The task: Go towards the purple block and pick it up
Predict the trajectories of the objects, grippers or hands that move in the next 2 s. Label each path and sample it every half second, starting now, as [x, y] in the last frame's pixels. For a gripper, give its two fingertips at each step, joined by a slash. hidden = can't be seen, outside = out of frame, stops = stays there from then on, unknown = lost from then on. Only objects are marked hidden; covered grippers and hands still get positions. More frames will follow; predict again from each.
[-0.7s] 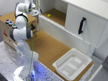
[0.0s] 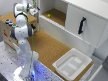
gripper: [29, 15]/[25, 18] [30, 14]/[26, 17] [30, 15]/[26, 18] [29, 16]/[25, 19] [28, 17]/[25, 19]

